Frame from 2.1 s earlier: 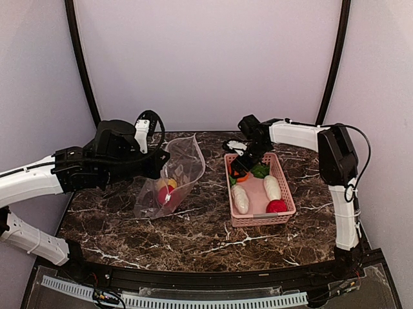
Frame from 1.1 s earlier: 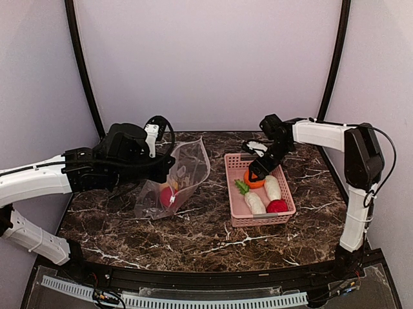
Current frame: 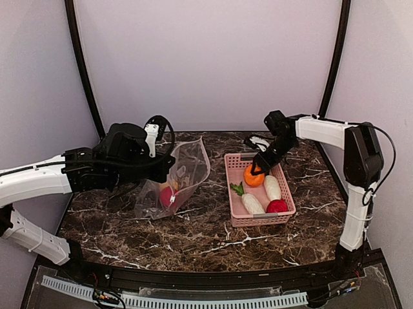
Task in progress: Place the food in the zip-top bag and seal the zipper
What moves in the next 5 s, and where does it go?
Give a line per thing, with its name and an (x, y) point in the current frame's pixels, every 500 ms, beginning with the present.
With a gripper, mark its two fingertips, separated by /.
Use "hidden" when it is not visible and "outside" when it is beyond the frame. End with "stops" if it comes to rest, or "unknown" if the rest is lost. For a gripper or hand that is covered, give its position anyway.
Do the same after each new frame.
clear zip-top bag: (174, 180) (176, 180) (176, 181) (176, 180) (175, 179) (173, 178) (180, 173) stops
orange: (254, 176) (243, 144) (204, 148) (181, 186) (168, 200) (166, 202) (167, 200) stops
wrinkled white radish with leaves: (250, 201) (250, 201) (250, 201) (250, 201) (250, 201) (250, 201) (250, 201) (250, 201) (251, 201) (250, 191) (242, 153)
red apple: (170, 196) (170, 196) (171, 196) (170, 197) (167, 193) (167, 194) (175, 192) stops
robot's left gripper: (173, 160)/(174, 160) (178, 162)/(178, 162) (179, 159)/(180, 159) (179, 157)/(179, 157) (175, 154)/(175, 154) (172, 155)/(172, 156) (177, 143)/(178, 143) (177, 145)/(177, 146) stops
robot's right gripper: (253, 173)/(260, 169) (244, 141)/(247, 135) (206, 146)/(208, 138) (195, 153)/(200, 141) (195, 157)/(200, 142) (226, 154)/(233, 137) (246, 187)/(254, 179) (247, 199)/(255, 191) (247, 204)/(256, 198) (245, 192)/(252, 187) (242, 156)/(246, 150)

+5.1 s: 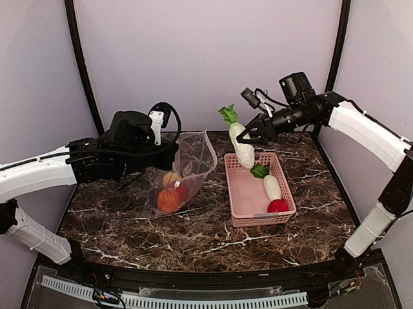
clear zip-top bag: (181, 173) (184, 175) (183, 174) (183, 174) (179, 171) (176, 173) (173, 177) (173, 178) stops
orange: (169, 200) (170, 201) (170, 200) (168, 201) (163, 200) (160, 199) stops
wrinkled white radish with leaves: (240, 142) (208, 135) (198, 135) (193, 168) (186, 184) (183, 185) stops
red apple: (178, 192) (180, 192) (179, 192) (177, 192) (172, 190) (170, 188) (170, 187) stops
robot's left gripper: (177, 147)/(178, 147) (181, 149)/(182, 150) (181, 146)/(181, 146) (179, 144)/(179, 144) (176, 143)/(176, 143) (153, 113)/(154, 113) (176, 148)/(176, 148) (171, 156)/(172, 156) (175, 152)/(175, 152) (174, 158)/(174, 158) (170, 154)/(171, 154)
robot's right gripper: (238, 140)/(241, 135) (207, 132)/(208, 128) (196, 134)/(197, 128) (192, 139)/(194, 130) (206, 133)/(210, 120) (252, 131)/(258, 124) (259, 149)/(266, 140) (270, 180)/(276, 169) (270, 181)/(274, 169) (274, 190)/(278, 178) (277, 208)/(279, 194)

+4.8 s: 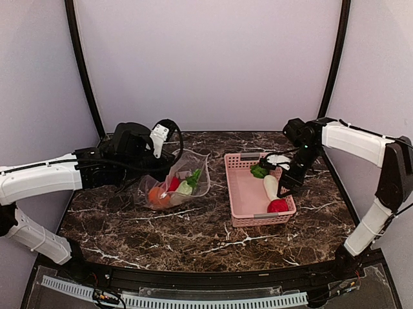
clear zip-top bag: (175, 182) (172, 179) (172, 178) (172, 178) (171, 178) (171, 178) (168, 177) (164, 176) (163, 175) stops
wrinkled white radish with leaves: (184, 189) (182, 187) (182, 186) (182, 186) (181, 186) (181, 186) (180, 185) (174, 185) stops
large round red fruit: (277, 208) (277, 208) (276, 207) (271, 205) (250, 174) (212, 154) (184, 161) (168, 163) (156, 184) (153, 192) (153, 192)
red apple: (172, 185) (171, 184) (170, 184) (170, 184) (170, 184) (169, 184) (167, 185) (164, 183) stops
yellow fruit: (169, 177) (170, 173) (170, 173) (170, 173) (169, 173) (169, 173) (168, 173) hidden (162, 171) stops
robot's left gripper: (173, 157)/(173, 157) (169, 151)/(169, 151) (168, 151)/(169, 151) (168, 151)/(168, 151) (167, 150)/(167, 150) (165, 149)/(165, 150) (161, 147)/(161, 147) (155, 142)/(155, 142) stops
robot's right gripper: (279, 196)/(283, 184) (277, 212)/(279, 198) (278, 214)/(280, 200) (272, 207)/(274, 196) (255, 182)/(257, 171) (219, 147)/(219, 138) (191, 160)/(191, 151) (168, 171)/(171, 155) (167, 172)/(171, 151) (181, 189)/(176, 169) (183, 187)/(182, 184)

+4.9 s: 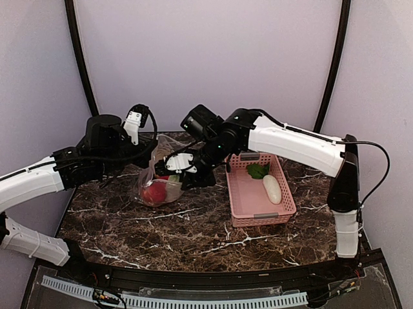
clear zip-top bag: (163, 172) (159, 174) (159, 177) (156, 166) stops
orange: (152, 195) (151, 202) (152, 207) (150, 194) hidden hidden hidden hidden hidden hidden hidden
wrinkled white radish with leaves: (173, 184) (171, 186) (172, 188) (167, 178) (162, 174) stops
smooth white radish with leaves: (268, 183) (268, 183) (268, 183) (268, 183) (268, 183) (268, 183) (268, 183) (262, 187) (257, 191) (254, 193) (256, 194)
large round red fruit: (154, 192) (149, 192) (149, 194) (148, 186) (144, 181) stops
red apple: (163, 182) hidden hidden (156, 174) stops
yellow fruit: (162, 170) hidden (166, 184) (161, 169) (159, 159) stops
robot's left gripper: (156, 142)/(156, 142) (141, 128)/(141, 128) (151, 136)/(151, 136) (138, 129)/(138, 129) (148, 138)/(148, 138) stops
robot's right gripper: (183, 190)/(182, 183) (169, 160)/(169, 159) (168, 165)/(167, 161) (196, 148)/(196, 125) (252, 160)/(258, 150) (259, 177)/(267, 169) (266, 186)/(275, 177) (255, 192)/(262, 184) (248, 189)/(256, 179) (249, 191)/(258, 183) (250, 194)/(259, 186)

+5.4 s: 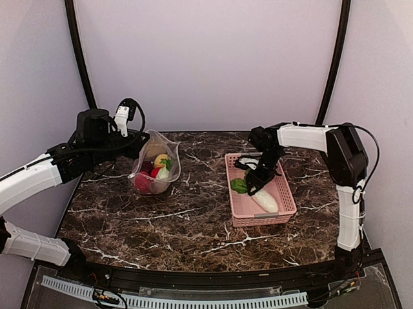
clear zip-top bag: (156, 163) (159, 161) (167, 159) (177, 157) (178, 157) (177, 158) stops
orange: hidden hidden (159, 189) (168, 189) (168, 190) (168, 190) (168, 191) (168, 191) (168, 191) (170, 190) (171, 188)
wrinkled white radish with leaves: (162, 176) (166, 176) (176, 175) (185, 173) (185, 173) (185, 174) (185, 174) (185, 174) (184, 174) (184, 172) hidden
smooth white radish with leaves: (257, 195) (254, 175) (242, 138) (217, 110) (195, 112) (183, 138) (181, 161) (181, 160) (181, 158) (181, 154) (181, 160)
large round red fruit: (144, 182) (148, 182) (156, 181) (166, 180) (167, 181) (166, 182) (166, 183) (166, 183) (165, 182) (164, 179) (164, 174)
red apple: (157, 174) (160, 175) (166, 177) (175, 177) (176, 177) hidden hidden hidden hidden hidden (189, 181)
yellow fruit: (161, 162) (165, 163) (173, 165) (178, 167) (178, 167) (176, 168) (175, 169) (175, 169) (175, 169) (176, 169) hidden
robot's left gripper: (148, 136)/(148, 136) (149, 135)/(149, 135) (156, 123)/(156, 123) (165, 123)/(165, 123) (165, 124)/(166, 124) (163, 123)/(163, 123) (161, 126)/(162, 126) (162, 127)/(163, 127) (165, 127)/(165, 127) (165, 118)/(165, 118) (169, 126)/(169, 126)
robot's right gripper: (250, 194)/(258, 188) (254, 175)/(260, 170) (239, 129)/(242, 126) (216, 105)/(216, 101) (192, 109)/(192, 106) (175, 107)/(179, 101) (189, 128)/(194, 114) (198, 156)/(195, 135) (192, 175)/(189, 159) (182, 139)/(182, 138) (184, 162)/(183, 161)

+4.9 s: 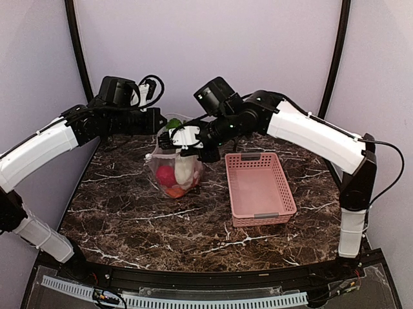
clear zip-top bag: (175, 158) (177, 166) (183, 175) (183, 177) (184, 175) (185, 175) (185, 175) (185, 175) (188, 173) (186, 176) (189, 185)
orange: (174, 188) (170, 194) (182, 205) (181, 205) (181, 205) (181, 205) (181, 205) (181, 205) (180, 206) (171, 210) (168, 215)
wrinkled white radish with leaves: hidden (189, 176) (193, 183) (193, 182) (193, 182) (194, 183) (194, 183) (194, 183) (194, 182) (190, 186) (190, 193)
smooth white radish with leaves: (182, 157) (177, 170) (176, 177) (177, 177) (177, 177) (177, 178) (177, 178) (178, 178) (180, 176) (176, 178) (177, 184)
large round red fruit: (166, 176) (158, 172) hidden hidden hidden hidden hidden hidden hidden hidden hidden
red apple: (192, 180) (189, 189) (199, 199) (198, 198) (198, 198) (198, 198) (198, 198) (198, 198) (197, 199) (191, 207) (189, 212)
robot's left gripper: (165, 122)/(166, 122) (175, 125)/(175, 125) (171, 127)/(179, 128) (128, 128)/(144, 130) (144, 156)/(154, 165) (156, 155)/(163, 165) (158, 156)/(164, 164) (159, 158)/(162, 161) (163, 157)/(163, 157) (167, 152)/(167, 152) (175, 163)/(175, 164)
robot's right gripper: (182, 155)/(182, 154) (182, 151)/(182, 150) (181, 157)/(181, 157) (188, 155)/(188, 154) (188, 156)/(188, 155) (189, 157)/(189, 156) (189, 156)/(189, 156) (189, 157)/(189, 156) (196, 143)/(197, 137) (196, 131)/(197, 115) (180, 159)/(177, 143)

